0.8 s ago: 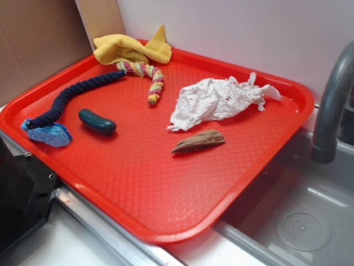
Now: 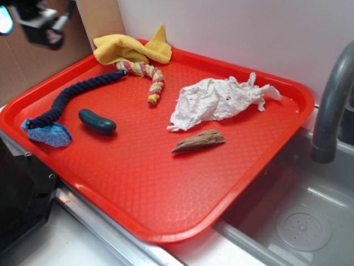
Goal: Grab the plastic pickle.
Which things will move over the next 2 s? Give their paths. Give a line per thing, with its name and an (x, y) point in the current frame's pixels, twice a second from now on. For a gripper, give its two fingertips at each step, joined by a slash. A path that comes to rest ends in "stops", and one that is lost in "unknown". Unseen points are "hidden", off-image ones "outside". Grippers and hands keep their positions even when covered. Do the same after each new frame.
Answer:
dark green plastic pickle: (97, 122) (97, 122) (96, 122) (92, 113) (85, 99)
robot's right gripper: (15, 32)/(54, 43) (51, 91)/(99, 81) (71, 130)/(114, 116) (81, 139)/(115, 131) (81, 105)/(107, 102)

